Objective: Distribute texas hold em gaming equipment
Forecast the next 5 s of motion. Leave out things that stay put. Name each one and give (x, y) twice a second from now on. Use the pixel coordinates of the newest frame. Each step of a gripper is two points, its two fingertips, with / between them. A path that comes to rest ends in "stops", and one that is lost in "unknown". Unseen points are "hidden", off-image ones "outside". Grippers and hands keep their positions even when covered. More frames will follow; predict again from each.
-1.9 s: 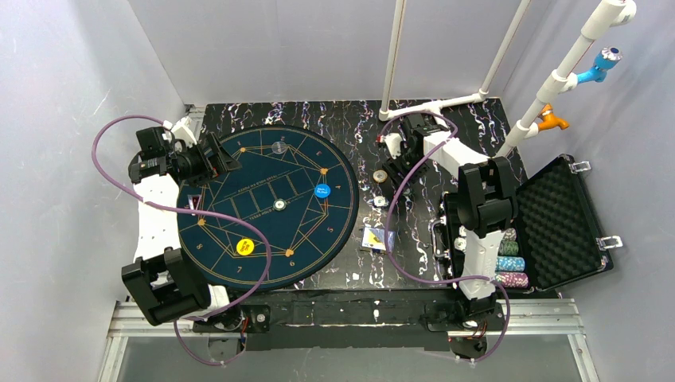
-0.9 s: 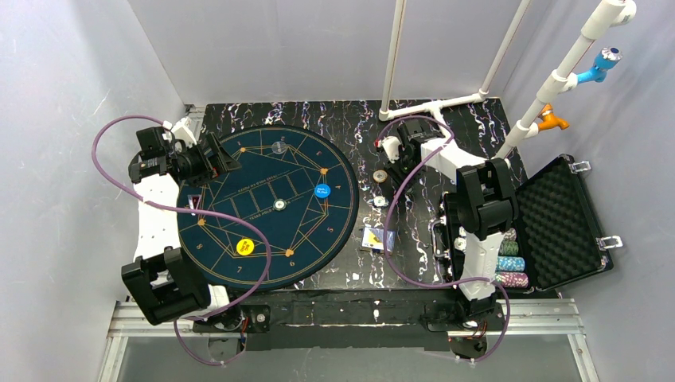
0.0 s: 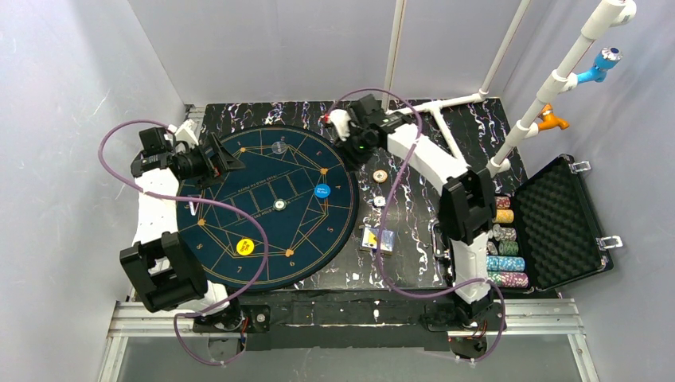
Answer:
green and white poker chip: hidden hidden hidden (292, 191) (292, 191) hidden hidden hidden (302, 159) (302, 159) hidden
left gripper: (227, 178)/(244, 166) (222, 176)/(239, 163) (222, 175)/(239, 163) (247, 176)/(265, 175) (277, 183)/(292, 191) (284, 186)/(296, 194) (287, 185)/(296, 192) (288, 175)/(297, 180) (282, 156)/(293, 159) (270, 146)/(285, 150) (287, 156)/(301, 161)
right gripper: (348, 169)/(358, 165) (294, 193)/(303, 190) (289, 194)/(302, 193) (353, 195)/(370, 188) (398, 206)/(416, 195) stops

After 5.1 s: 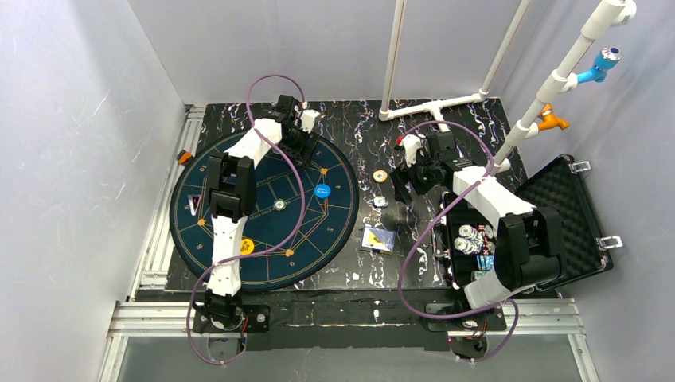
left gripper: (292, 159)/(306, 165) (295, 160)/(305, 164) (297, 160)/(306, 163) (292, 151)/(301, 155) (265, 134)/(275, 135) (262, 140)/(273, 142) (255, 140)/(271, 145) (258, 157)/(274, 163) (266, 184)/(281, 191) (272, 202)/(285, 209) (274, 203)/(284, 208)

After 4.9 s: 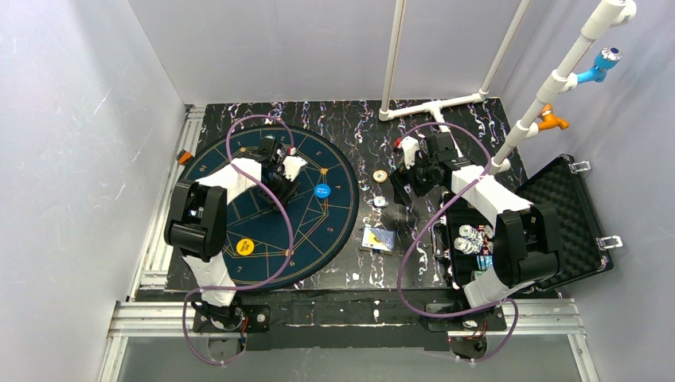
left gripper: (274, 204)/(284, 209) (274, 202)/(284, 207) (275, 199)/(285, 204) (283, 205)/(291, 210) (285, 206)/(293, 211) (285, 205)/(294, 211) (286, 203)/(295, 210) (289, 202)/(298, 208) (295, 198)/(303, 203) (312, 176)/(320, 181) (326, 174)/(335, 180)

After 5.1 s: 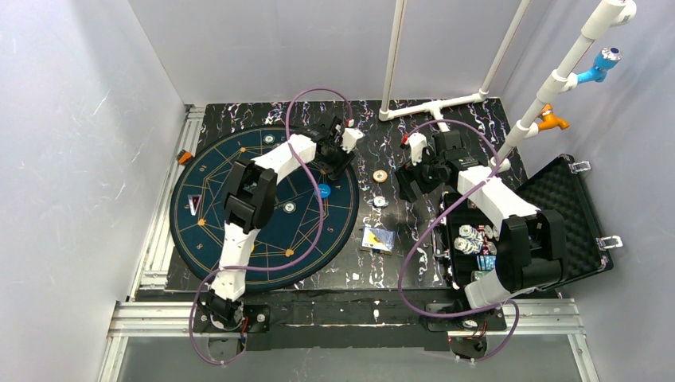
green and white poker chip: (289, 208) (289, 208) (289, 208) hidden hidden hidden hidden hidden hidden hidden (259, 271)
left gripper: (328, 174)/(336, 179) (316, 174)/(327, 182) (289, 187)/(301, 195) (286, 198)/(297, 206) (281, 207)/(291, 214) (275, 213)/(283, 219) (263, 224)/(271, 230) (258, 244)/(267, 249) (254, 263)/(263, 269) (259, 247)/(272, 255) (265, 232)/(281, 242)
right gripper: (408, 202)/(425, 192) (408, 202)/(425, 192) (408, 202)/(425, 192) (408, 202)/(425, 192) (408, 202)/(425, 192) (408, 202)/(425, 192) (408, 202)/(425, 192) (408, 202)/(424, 193) (407, 203)/(424, 193) (391, 192)/(407, 182) (376, 183)/(391, 174)

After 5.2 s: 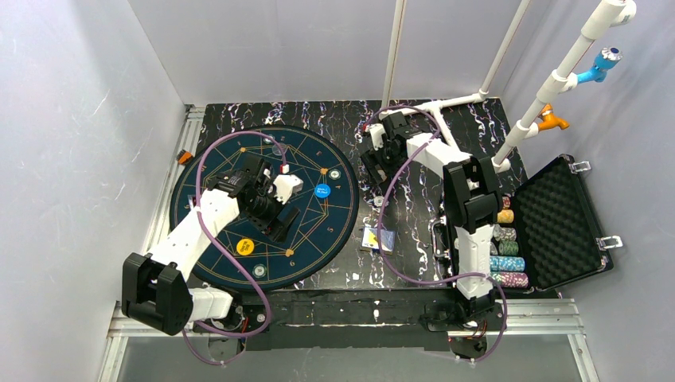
yellow and white poker chip: (380, 175) (380, 175) (380, 175) hidden hidden (281, 209) stops
left gripper: (265, 232)/(281, 242) (265, 232)/(281, 242) (254, 220)/(271, 225) (223, 186)/(241, 176) (206, 180)/(220, 165) (205, 179)/(219, 165) (210, 181)/(225, 168) stops
right gripper: (374, 184)/(388, 175) (376, 180)/(386, 174) (362, 178)/(371, 174) (314, 181)/(324, 176) (274, 211)/(287, 210) (299, 200)/(314, 198) (353, 175)/(369, 168) (374, 180)/(387, 172) (376, 179)/(386, 173) (375, 178)/(383, 172) (358, 178)/(367, 173)

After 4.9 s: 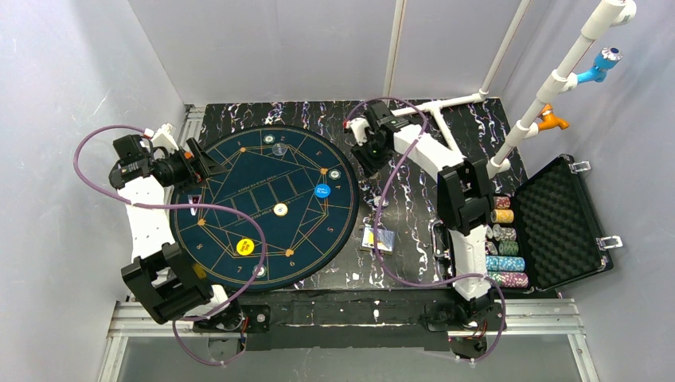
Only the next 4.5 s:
left gripper: (212, 181)/(228, 170) (212, 181)/(228, 170) (212, 181)/(228, 168) (226, 185)/(244, 177) (254, 203)/(274, 201) (273, 221)/(291, 218) (284, 221)/(298, 218) (283, 201)/(295, 200) (278, 173)/(289, 174) (272, 146)/(282, 148)
right gripper: (367, 175)/(377, 170) (305, 193)/(314, 189) (291, 216)/(301, 213) (322, 202)/(337, 195) (378, 185)/(396, 175) (402, 189)/(420, 180) stops

